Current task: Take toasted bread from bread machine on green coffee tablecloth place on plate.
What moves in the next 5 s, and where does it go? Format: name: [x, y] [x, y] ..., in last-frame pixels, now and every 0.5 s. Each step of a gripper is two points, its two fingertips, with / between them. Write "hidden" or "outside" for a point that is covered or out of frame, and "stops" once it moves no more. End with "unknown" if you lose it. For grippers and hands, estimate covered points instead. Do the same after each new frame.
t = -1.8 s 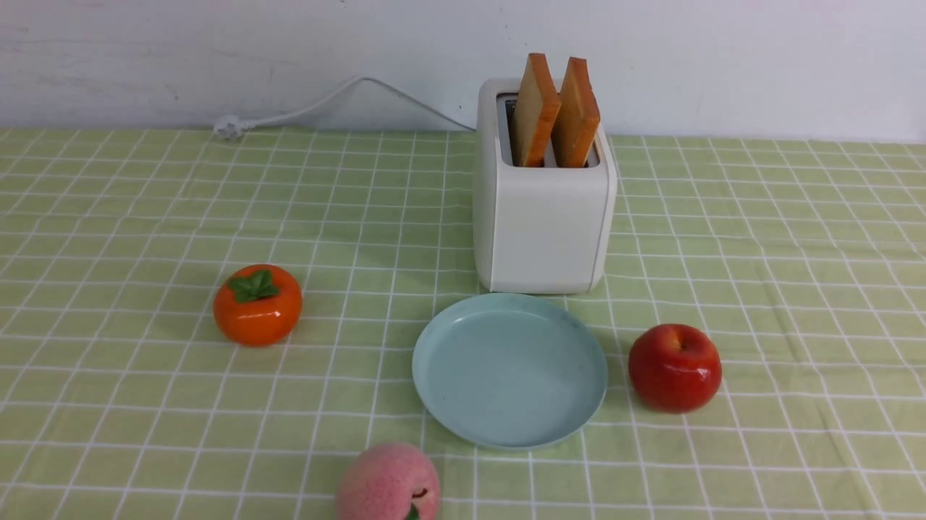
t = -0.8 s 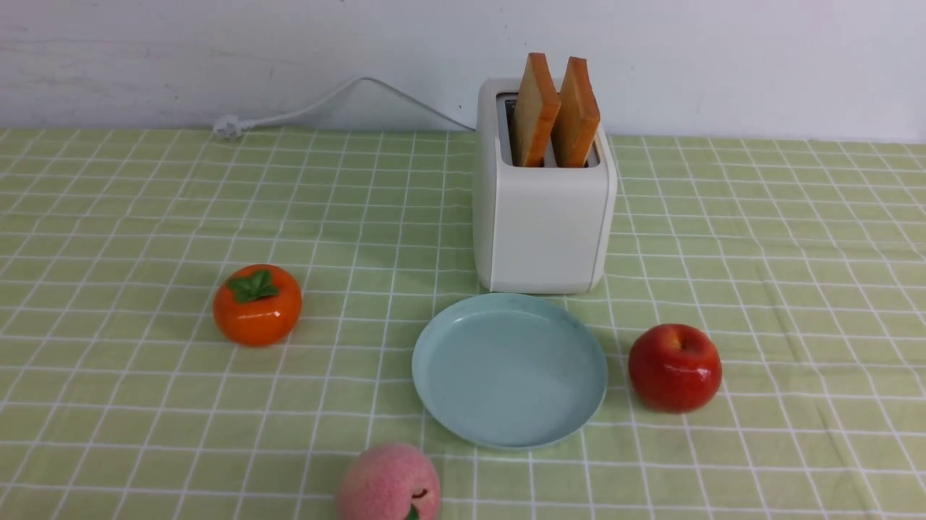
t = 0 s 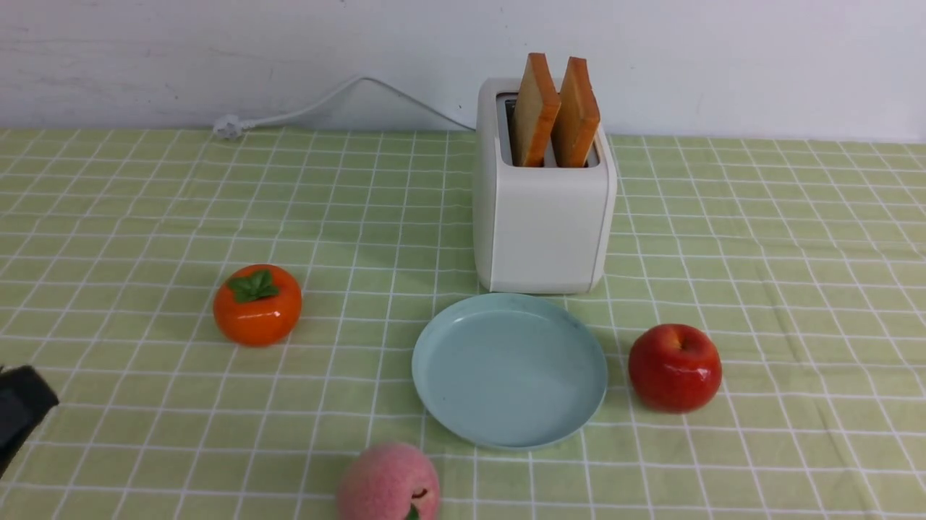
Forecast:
toasted bread slice: [535, 120] [535, 120] [535, 120] [535, 120] [535, 120] [535, 120] [535, 120] [522, 117] [519, 104] [523, 74] [531, 54]
robot's left gripper: [37, 384]/[37, 384] [203, 250]/[203, 250] [477, 170]/[489, 173] [509, 120]/[568, 131] [510, 105]/[561, 113] [527, 108]/[576, 116] [525, 106]/[572, 115] [513, 100]/[552, 105] [519, 100]/[530, 101] [517, 33]/[529, 34] outside

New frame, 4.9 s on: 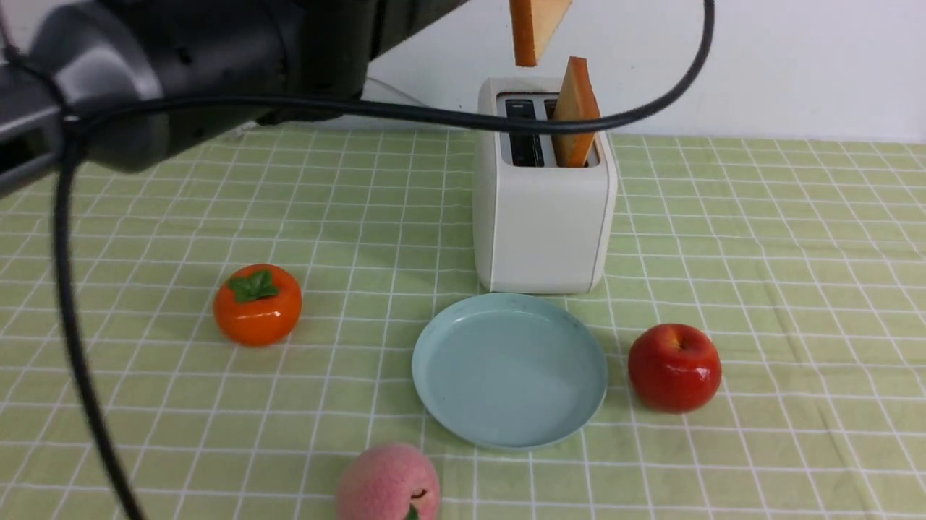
toasted bread slice: [540, 4] [503, 220] [487, 328] [509, 369] [530, 366] [518, 372] [504, 378] stops
robot's left gripper: outside [487, 232]/[499, 235] [451, 277]/[461, 276] [468, 323]/[477, 322] [496, 317]/[505, 315] [474, 327]/[503, 321] [394, 231]/[456, 218] [298, 178]/[298, 178] [166, 447]/[166, 447] [122, 437]/[122, 437] [114, 427]/[114, 427]
robot's right gripper: outside outside outside outside outside outside outside outside [829, 260]/[831, 259] [649, 145]/[659, 141] [596, 110]/[649, 102]

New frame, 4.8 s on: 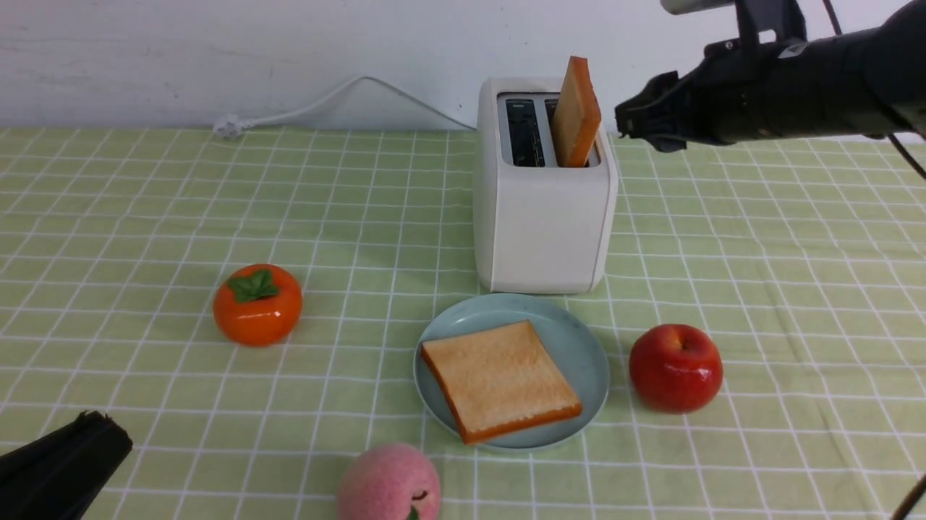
toasted bread slice: [576, 123] [576, 123] [576, 123] [572, 120] [575, 106] [570, 132] [537, 280] [501, 338] [497, 350] [505, 362] [513, 373]
robot's left gripper: [115, 429]/[115, 429] [113, 426]/[113, 426] [112, 424]/[112, 424] [112, 425]/[112, 425] [116, 427]/[116, 427] [123, 436]/[123, 436] outside stops
robot's right gripper: [620, 119]/[655, 110] [583, 96]/[637, 93] [562, 106]/[613, 96] [576, 111]/[591, 109] [587, 68]/[601, 66] outside [572, 251]/[584, 254] [520, 287]/[531, 292] [519, 304]/[554, 317] [567, 270]/[600, 268] [886, 304]/[889, 303]

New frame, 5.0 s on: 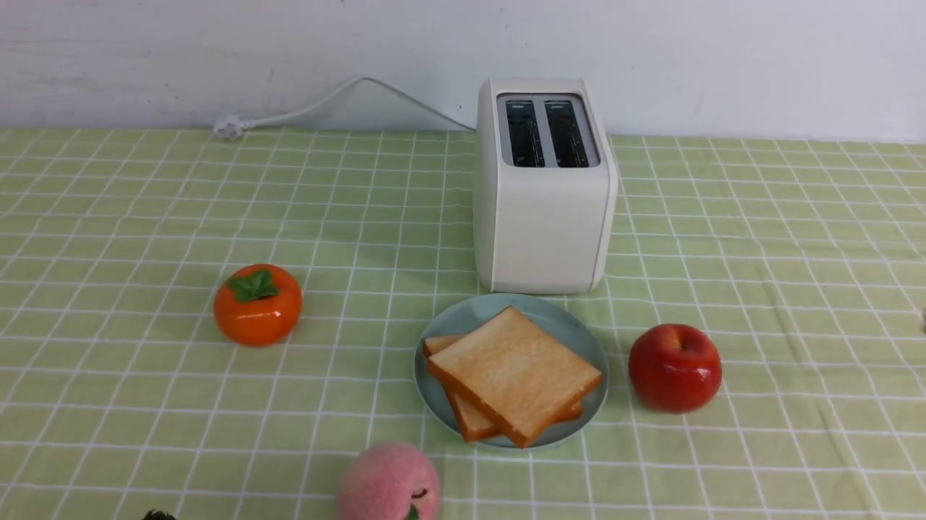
robot's left gripper: outside outside outside outside outside outside [143, 511]/[152, 514] [134, 515]/[134, 515] [85, 484]/[85, 484] outside outside
robot's right gripper: [913, 319]/[916, 318] outside outside outside outside outside outside stops

